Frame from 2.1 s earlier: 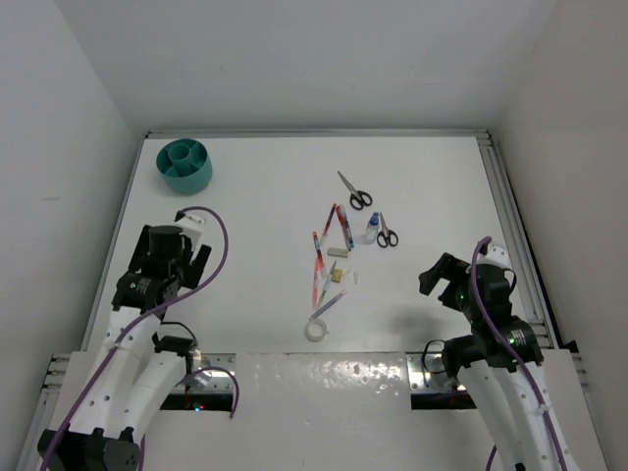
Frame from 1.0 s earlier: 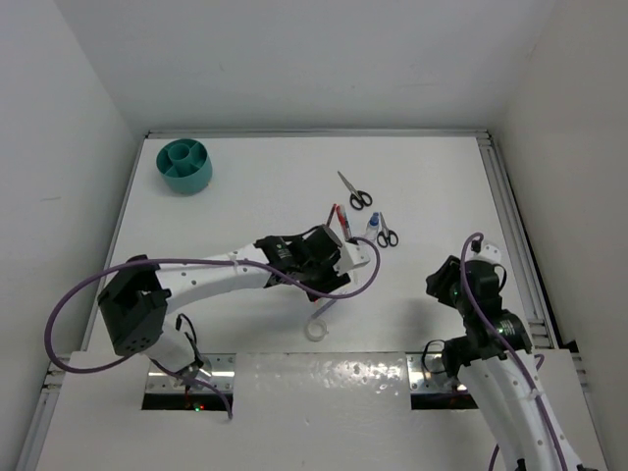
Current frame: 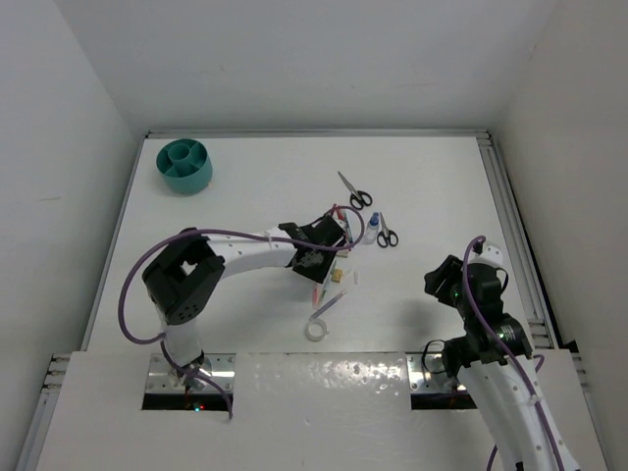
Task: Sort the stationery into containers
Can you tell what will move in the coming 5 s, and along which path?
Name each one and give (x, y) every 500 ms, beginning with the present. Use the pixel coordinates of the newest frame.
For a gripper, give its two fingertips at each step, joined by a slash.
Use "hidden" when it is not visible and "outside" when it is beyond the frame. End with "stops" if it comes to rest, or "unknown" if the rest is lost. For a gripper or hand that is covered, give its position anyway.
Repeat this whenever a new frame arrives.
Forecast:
orange highlighter pen: (316, 284) (313, 284) (297, 279) hidden hidden hidden hidden (254, 203) (253, 203) hidden hidden
small yellow eraser: (337, 276) (337, 276) (350, 280) stops
clear pen cap: (346, 273) (346, 273) (371, 266) (385, 256) (393, 250) stops
clear pen cap: (355, 278) (355, 278) (389, 275) hidden hidden hidden hidden hidden hidden hidden hidden
robot's left gripper: (310, 274)/(318, 277) (312, 278)/(314, 280) (298, 272)/(298, 272) (288, 226)/(289, 226) (271, 222)/(271, 222) (256, 217)/(256, 217) (249, 215)/(250, 216) (249, 205)/(250, 205) stops
robot's right gripper: (427, 274)/(442, 280) (427, 274)/(442, 280) (426, 278)/(437, 282) (422, 269)/(433, 275) (425, 275)/(439, 283) (458, 269)/(478, 285) (477, 274)/(494, 292) (487, 275)/(501, 292) (488, 285)/(501, 303) (487, 293)/(498, 308) (485, 296)/(495, 312)

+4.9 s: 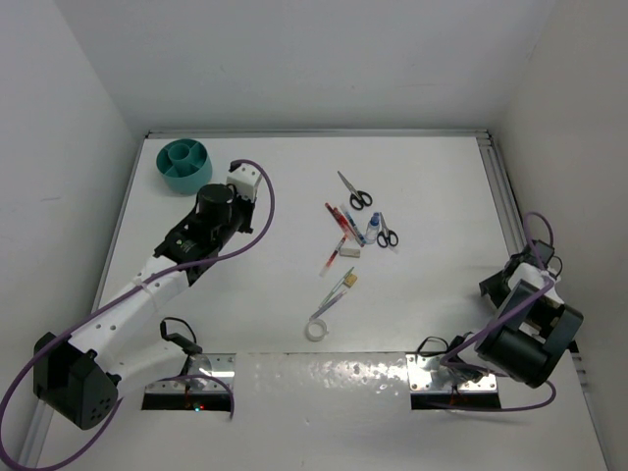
robot's left gripper: (249, 202)/(250, 202) (249, 202)/(250, 202) (249, 201)/(250, 202) (249, 201)/(250, 201) (249, 199)/(250, 200) (249, 199)/(250, 199) (246, 207)/(247, 207) (238, 222)/(239, 222) (232, 224)/(232, 225) stops
robot's right gripper: (485, 296)/(495, 311) (486, 296)/(495, 310) (488, 296)/(496, 309) (490, 295)/(497, 307) (489, 296)/(495, 309) (491, 297)/(495, 305) (472, 270)/(480, 276) (388, 284)/(397, 283) (374, 285)/(382, 282) (372, 286)/(386, 280) (382, 253)/(395, 256)

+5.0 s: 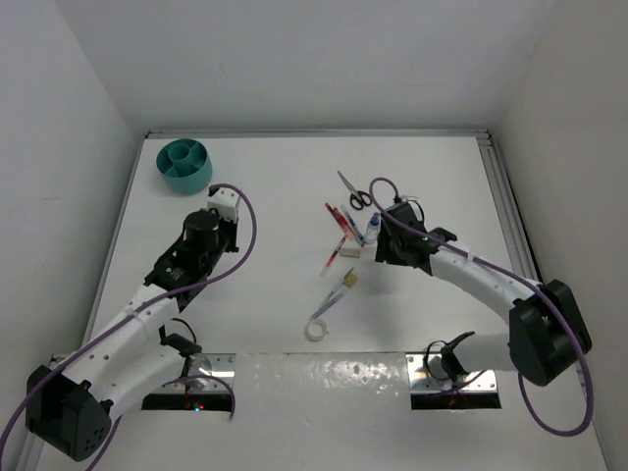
orange highlighter pen: hidden hidden (234, 215) (233, 215) (233, 215) (233, 215) (231, 215) (231, 215) (243, 220) (277, 234) (287, 233)
clear pen cap: hidden hidden hidden hidden hidden (383, 284) (380, 288) (378, 292) (378, 292) hidden (297, 177)
robot's left gripper: (231, 220)/(232, 221) (232, 220)/(232, 221) (230, 219)/(230, 219) (227, 220)/(228, 220) (226, 219)/(226, 220) (226, 219)/(226, 220) (223, 219)/(224, 219) (224, 219)/(224, 219) (231, 221)/(232, 221) (282, 236)/(282, 236) (289, 232)/(289, 233)
robot's right gripper: (380, 255)/(394, 257) (385, 255)/(393, 264) (382, 269)/(387, 277) (377, 274)/(381, 281) (380, 267)/(387, 271) (372, 276)/(381, 272) (370, 283)/(377, 279) (374, 291)/(379, 287) (375, 288)/(375, 288) (331, 186)/(331, 186) (299, 175)/(299, 175)

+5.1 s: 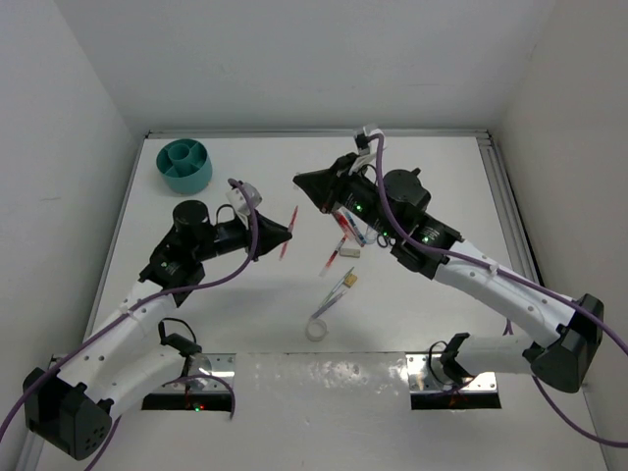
clear pen cap: (297, 177) (292, 181) (293, 182) (293, 186) (293, 185) (291, 185) (290, 187) (291, 198) (297, 201) (296, 203) (297, 209)
robot's left gripper: (290, 231)/(290, 232) (289, 225)/(290, 225) (288, 225)/(289, 226) (286, 222)/(286, 222) (286, 222)/(286, 222) (285, 222)/(286, 222) (284, 220)/(285, 220) (283, 223)/(284, 223) (287, 226)/(287, 227) stops
robot's right gripper: (297, 175)/(297, 175) (291, 181)/(291, 181) (293, 180)/(293, 180) (293, 185)/(293, 185) (294, 183)/(294, 183) (292, 183)/(292, 183) (290, 184)/(290, 184) (291, 197)/(291, 197) (297, 202)/(297, 202) (296, 204)/(296, 204) (296, 211)/(296, 211)

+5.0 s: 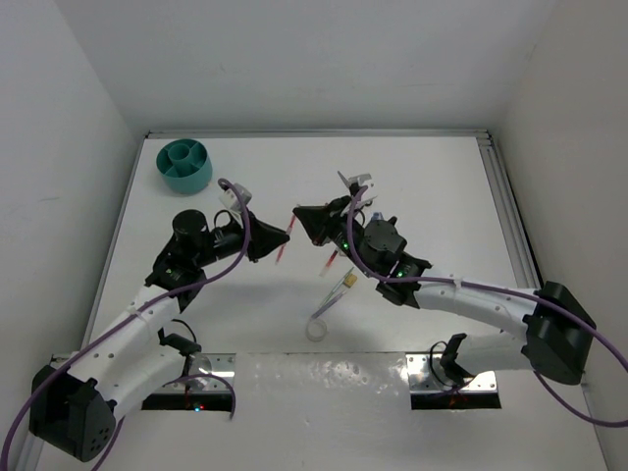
orange highlighter pen: (286, 237) (285, 227) (278, 214) (277, 210) (278, 212) (277, 212) (275, 214) stops
clear pen cap: (297, 209) (288, 200) (280, 189) (278, 186) (280, 187) (279, 188) (277, 189) (276, 189) (274, 185) stops
robot's left gripper: (285, 230)/(285, 231) (283, 226)/(283, 226) (274, 208)/(275, 208) (276, 211)/(276, 212) (276, 211)/(276, 212) (276, 210)/(276, 211) (271, 205)/(280, 214) (276, 210)/(281, 215) stops
robot's right gripper: (296, 211)/(296, 211) (285, 215)/(287, 214) (283, 242)/(289, 238) (269, 198)/(285, 187) (275, 203)/(283, 198) (274, 201)/(274, 201) (273, 205)/(273, 205) (270, 204)/(270, 204) (266, 206)/(279, 199) (267, 188)/(288, 174) (262, 189)/(275, 181)

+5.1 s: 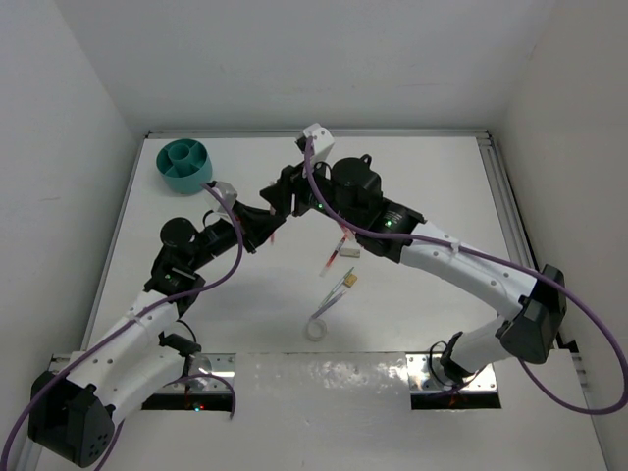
orange highlighter pen: (272, 213) (272, 214) (272, 215) (276, 221) (274, 225) (272, 225) (270, 224) (269, 224) (266, 218) (261, 208) (256, 197)
clear pen cap: (272, 185) hidden hidden hidden hidden hidden hidden hidden hidden hidden (251, 175)
robot's left gripper: (280, 213)/(281, 214) (281, 214)/(282, 215) (281, 212)/(282, 213) (283, 217)/(284, 217) (282, 220)/(283, 221) (280, 220)/(281, 221) (277, 220)/(278, 220) (276, 220)/(276, 220) (267, 200)/(268, 201) (255, 182)/(256, 183) (266, 194)/(267, 195)
robot's right gripper: (262, 189)/(275, 181) (263, 183)/(269, 179) (265, 179)/(265, 179) (270, 186)/(270, 186) (273, 191)/(273, 191) (271, 193)/(271, 193) (270, 196)/(270, 196) (268, 198)/(268, 198) (259, 208)/(263, 205) (270, 223)/(277, 217) (254, 201)/(264, 191)

